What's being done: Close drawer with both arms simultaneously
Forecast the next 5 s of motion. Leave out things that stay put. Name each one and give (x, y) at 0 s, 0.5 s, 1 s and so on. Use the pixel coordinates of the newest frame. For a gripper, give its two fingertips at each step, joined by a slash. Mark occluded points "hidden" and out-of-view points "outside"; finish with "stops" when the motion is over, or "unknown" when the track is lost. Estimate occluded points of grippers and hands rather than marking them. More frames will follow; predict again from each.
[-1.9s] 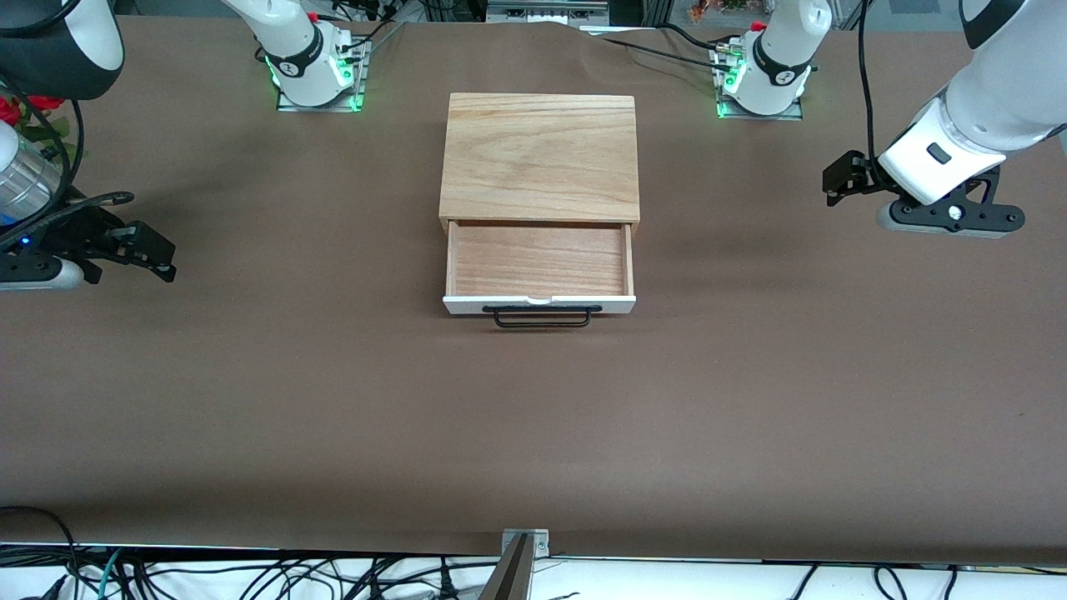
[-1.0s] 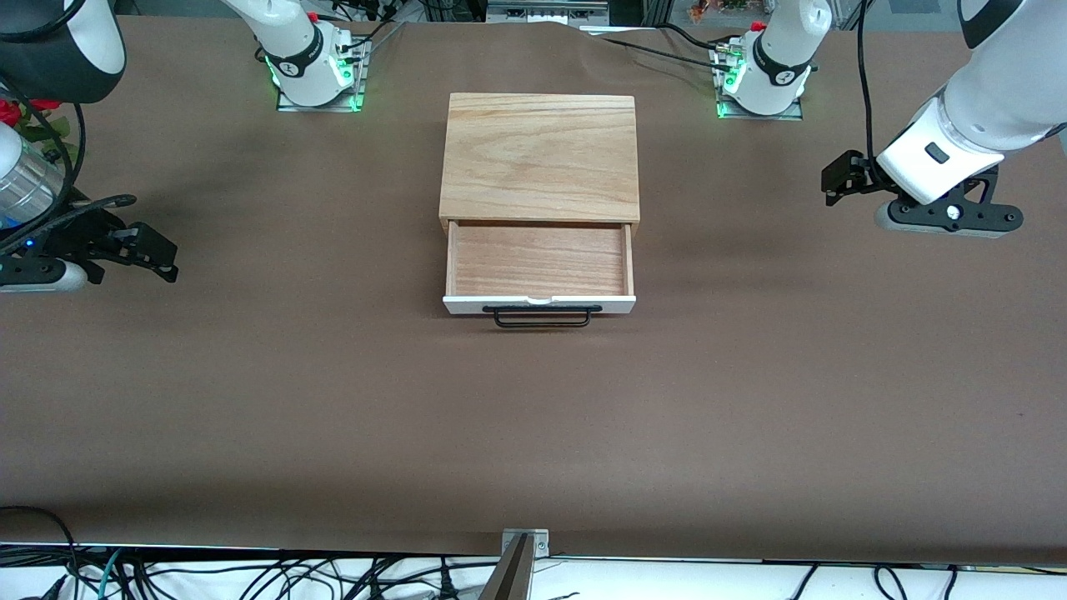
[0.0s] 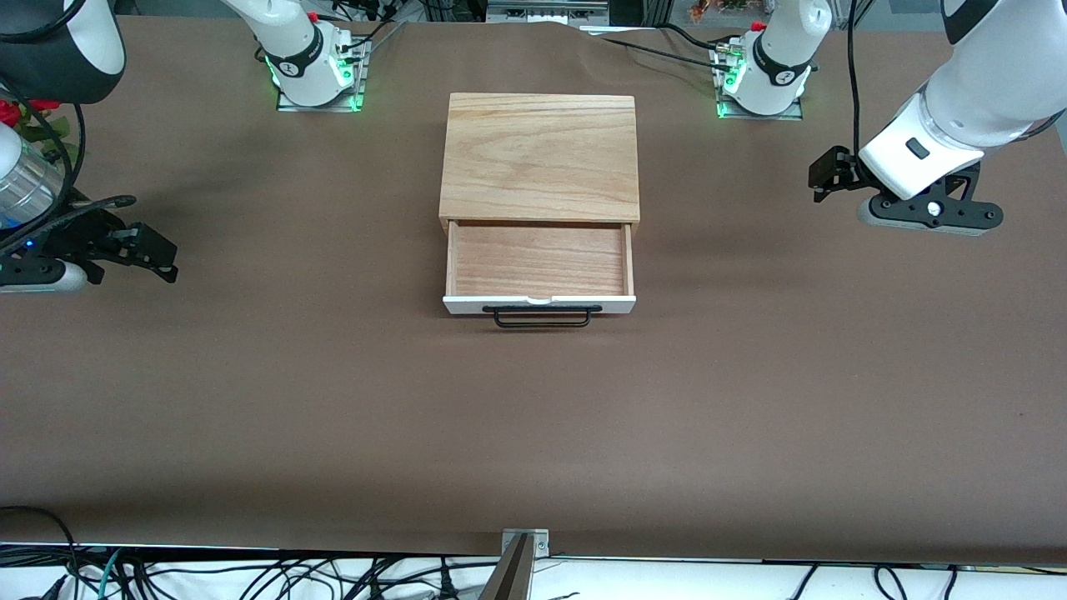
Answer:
robot's left gripper: (818, 195)/(886, 202) (818, 194)/(886, 201) (818, 194)/(886, 201) (806, 194)/(874, 202) (750, 199)/(811, 213) (651, 256)/(700, 273) (602, 329)/(641, 335) (581, 334)/(614, 343) (576, 304)/(608, 314) stops
robot's right gripper: (104, 278)/(171, 277) (104, 278)/(171, 277) (104, 278)/(171, 277) (105, 278)/(172, 277) (154, 291)/(216, 288) (247, 315)/(299, 308) (340, 328)/(383, 322) (391, 332)/(432, 323) (411, 325)/(452, 314) (425, 320)/(465, 308) (444, 310)/(483, 300)

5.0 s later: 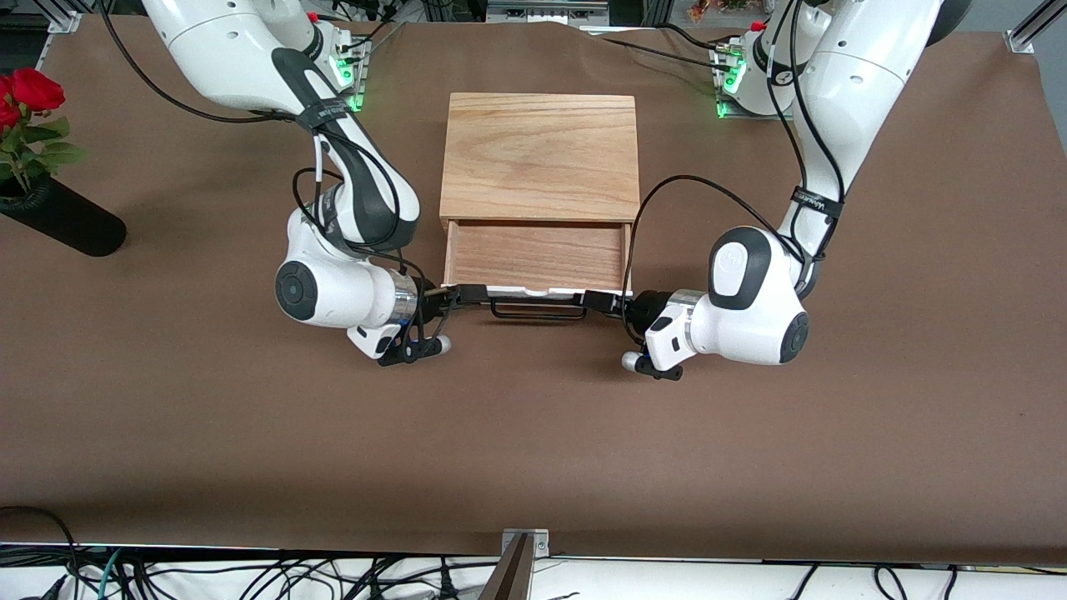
white-fronted wooden drawer: (539, 247) (539, 236) (539, 226) (539, 214) (539, 203) (539, 187) stops
robot's left gripper: (574, 299)/(606, 309) (576, 292)/(607, 302) (580, 279)/(611, 289) (579, 268)/(611, 277) (579, 258)/(612, 264) (581, 237)/(615, 245) (579, 233)/(615, 238) (578, 234)/(615, 238) (602, 257)/(644, 268) (665, 300)/(714, 312) (762, 323)/(824, 332)
robot's right gripper: (444, 311)/(483, 300) (459, 298)/(499, 289) (463, 293)/(504, 284) (463, 281)/(503, 271) (462, 268)/(502, 258) (458, 249)/(498, 238) (459, 242)/(499, 231) (459, 240)/(499, 230) (460, 243)/(500, 232) (438, 267)/(481, 254) (335, 331)/(384, 325)

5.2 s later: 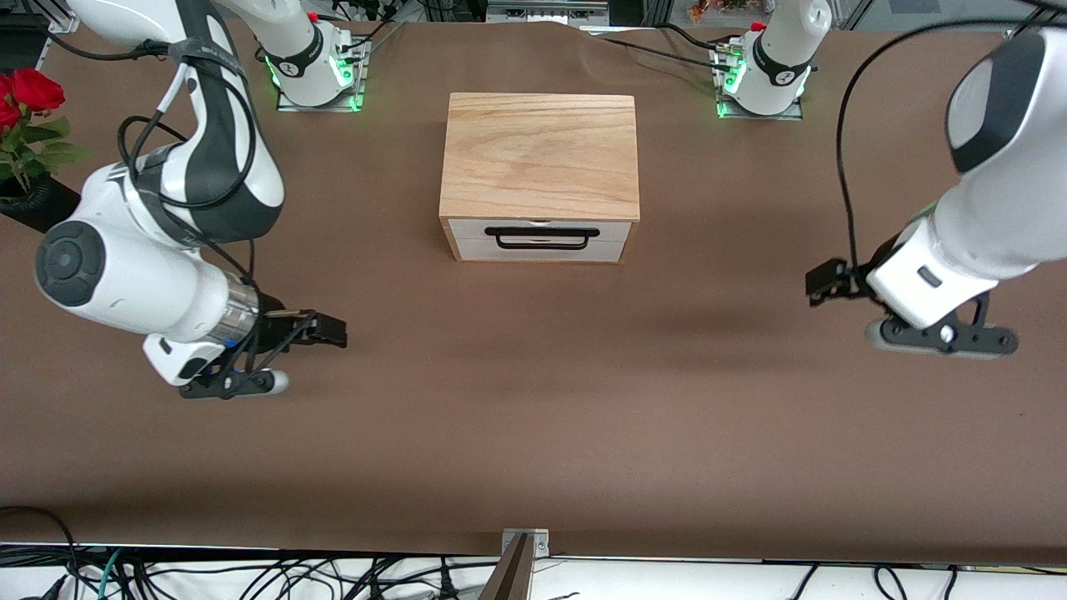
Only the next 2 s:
robot's left gripper: (811, 300)/(880, 307) (854, 237)/(924, 238) (888, 209)/(956, 212) stops
robot's right gripper: (291, 345)/(344, 341) (166, 348)/(225, 352) (94, 298)/(161, 303) (98, 267)/(165, 267) (97, 263)/(163, 263)

